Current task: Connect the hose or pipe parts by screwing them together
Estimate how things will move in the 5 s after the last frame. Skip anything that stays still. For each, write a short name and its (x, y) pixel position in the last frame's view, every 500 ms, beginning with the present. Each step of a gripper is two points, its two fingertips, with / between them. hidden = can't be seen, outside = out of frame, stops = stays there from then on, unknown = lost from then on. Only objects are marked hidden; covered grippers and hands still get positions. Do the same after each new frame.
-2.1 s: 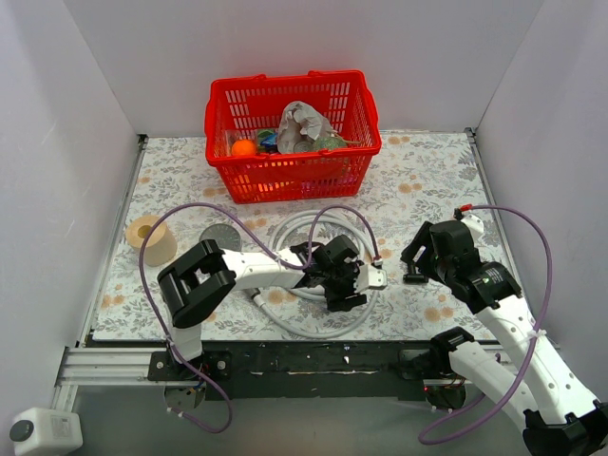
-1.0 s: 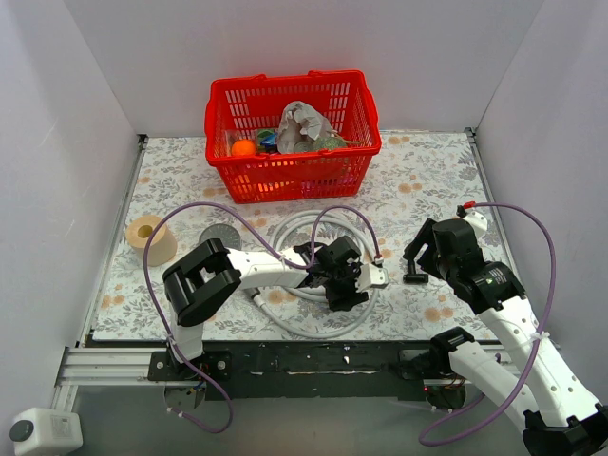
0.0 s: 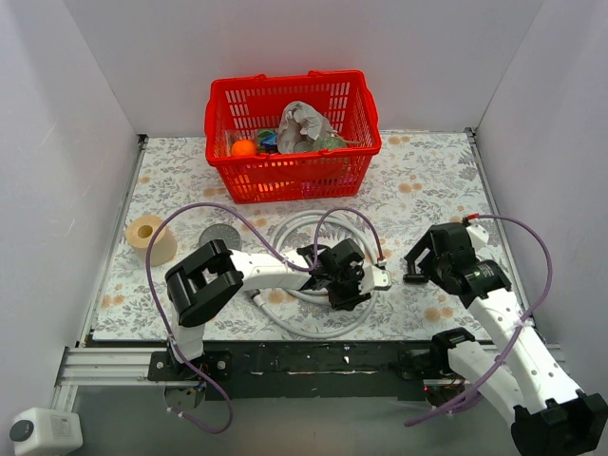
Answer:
white coiled shower hose: (319, 276) (319, 275) (321, 276) (322, 280) (324, 283) (324, 284) (324, 284) (323, 287) (321, 291) stops
black T-shaped pipe fitting: (414, 276) (414, 276) (414, 275) (412, 274) (401, 270) (397, 268) (397, 268) (392, 265) (386, 262) (377, 242) (361, 194)
robot's left gripper: (350, 302)/(351, 310) (359, 279)/(360, 288) (361, 266)/(363, 275) (352, 252)/(355, 262) (349, 258)/(351, 268) (350, 253)/(353, 263) (351, 253)/(353, 263) (349, 252)/(351, 262) (342, 246)/(343, 258) (325, 235)/(328, 247) (324, 242)/(328, 252)
robot's right gripper: (411, 256)/(436, 275) (413, 266)/(430, 288) (418, 268)/(433, 287) (422, 268)/(431, 282) (410, 258)/(415, 273) (402, 255)/(408, 274) (402, 260)/(408, 276) (401, 267)/(406, 279) (396, 268)/(400, 272) (391, 231)/(398, 234) (367, 182)/(374, 180)

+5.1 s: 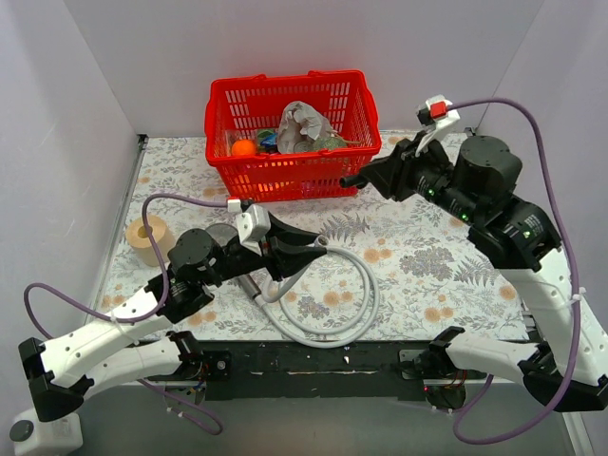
black T-shaped pipe fitting: (356, 180) (339, 199) (320, 228) (305, 242) (301, 235) (304, 235) (304, 235) (305, 236) (305, 233) (306, 230) (306, 224)
robot's left gripper: (323, 238)/(327, 248) (311, 249)/(315, 259) (312, 236)/(317, 247) (303, 228)/(308, 239) (303, 230)/(308, 242) (305, 230)/(310, 241) (306, 229)/(311, 240) (307, 228)/(312, 239) (306, 226)/(311, 237) (309, 227)/(314, 237) (309, 221)/(315, 231)
robot's right gripper: (362, 167)/(370, 163) (341, 180)/(345, 172) (321, 214)/(323, 204) (302, 229)/(303, 219) (301, 220)/(303, 210) (303, 222)/(306, 212) (305, 224)/(308, 214) (308, 222)/(311, 213) (307, 216)/(311, 208) (311, 216)/(315, 209) (312, 206)/(318, 201)

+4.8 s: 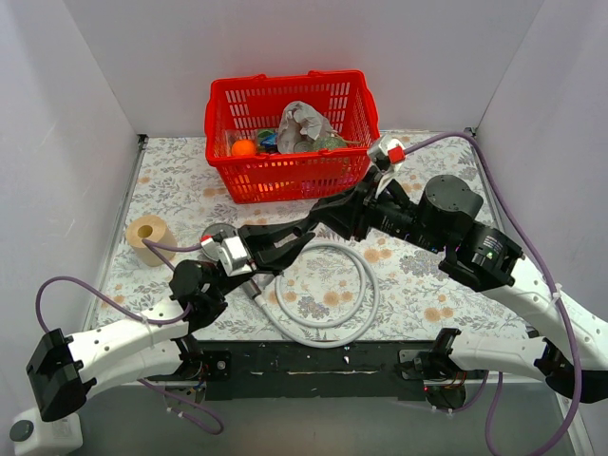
black T-shaped pipe fitting: (305, 226) (307, 221) (309, 219) (313, 220) (313, 220) (312, 219) (308, 220) (308, 221) (302, 227) (303, 261) (302, 260)
robot's left gripper: (309, 222)/(314, 232) (312, 221)/(317, 231) (314, 222)/(319, 231) (317, 225)/(322, 234) (317, 225)/(322, 234) (316, 224)/(322, 233) (315, 223)/(321, 233) (315, 225)/(321, 235) (310, 223)/(315, 233) (303, 218)/(309, 228) (269, 210)/(277, 218)
robot's right gripper: (310, 208)/(315, 202) (314, 204)/(320, 200) (315, 206)/(323, 204) (323, 212)/(332, 213) (325, 212)/(333, 213) (322, 209)/(331, 210) (313, 209)/(323, 209) (296, 219)/(321, 218) (325, 214)/(325, 214) (361, 226)/(368, 227) (311, 261)/(325, 256)

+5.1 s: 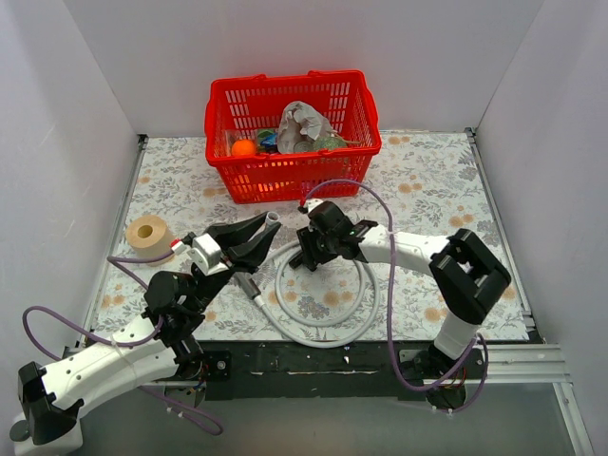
black T-shaped pipe fitting: (301, 260) (310, 252) (363, 233) (409, 276) (406, 273) (406, 271) (407, 271) (407, 271) (410, 273) stops
robot's left gripper: (271, 213)/(279, 220) (274, 215)/(282, 222) (277, 217)/(285, 225) (284, 221)/(290, 230) (288, 223)/(294, 232) stops
robot's right gripper: (305, 261)/(317, 255) (305, 260)/(305, 260) (386, 223)/(387, 223) (410, 278)/(412, 279) (401, 276)/(417, 281) (396, 257)/(408, 256) (392, 258)/(406, 255) (395, 263)/(410, 259) (396, 264)/(416, 259) (395, 272)/(416, 267) (403, 271)/(414, 268)

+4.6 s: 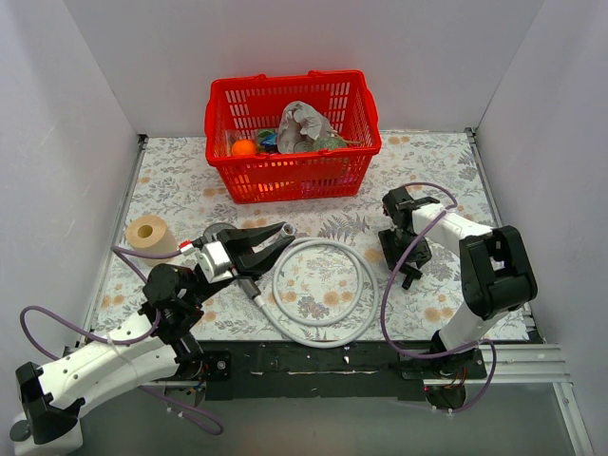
black T-shaped pipe fitting: (410, 275) (408, 276) (406, 278) (406, 278) (407, 280) (408, 280) (405, 280) (399, 280) (355, 226) (349, 222) (353, 234)
robot's left gripper: (288, 224)/(294, 234) (286, 224)/(292, 234) (286, 227)/(292, 238) (286, 227)/(292, 238) (287, 228)/(293, 240) (289, 231)/(294, 242) (285, 233)/(290, 244) (281, 236)/(286, 248) (297, 244)/(300, 256) (326, 237)/(329, 248) (336, 226)/(338, 237)
robot's right gripper: (396, 272)/(417, 267) (408, 270)/(413, 269) (406, 271)/(413, 271) (396, 266)/(423, 278) (406, 269)/(424, 275) (405, 275)/(422, 281) (405, 280)/(416, 285) (399, 279)/(406, 283) (347, 212)/(354, 213) (364, 191)/(369, 183) (356, 215)/(356, 203)

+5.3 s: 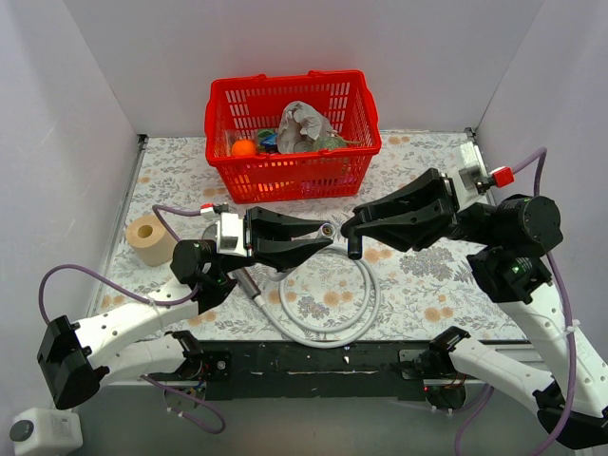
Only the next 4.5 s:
black T-shaped pipe fitting: (353, 241) (344, 239) (342, 240) (339, 239) (337, 238) (338, 238) (338, 236) (338, 230) (338, 222) (336, 214)
robot's left gripper: (330, 224)/(331, 237) (331, 224)/(332, 237) (334, 223)/(335, 236) (335, 224)/(337, 236) (335, 224)/(336, 236) (333, 224)/(334, 237) (334, 223)/(336, 235) (338, 220)/(340, 231) (339, 214)/(342, 225) (336, 207)/(340, 218)
robot's right gripper: (355, 223)/(354, 210) (345, 222)/(343, 210) (340, 224)/(338, 211) (337, 222)/(336, 210) (337, 220)/(336, 209) (338, 221)/(337, 209) (334, 218)/(334, 207) (333, 213)/(334, 203) (335, 204)/(338, 196) (334, 194)/(338, 187)

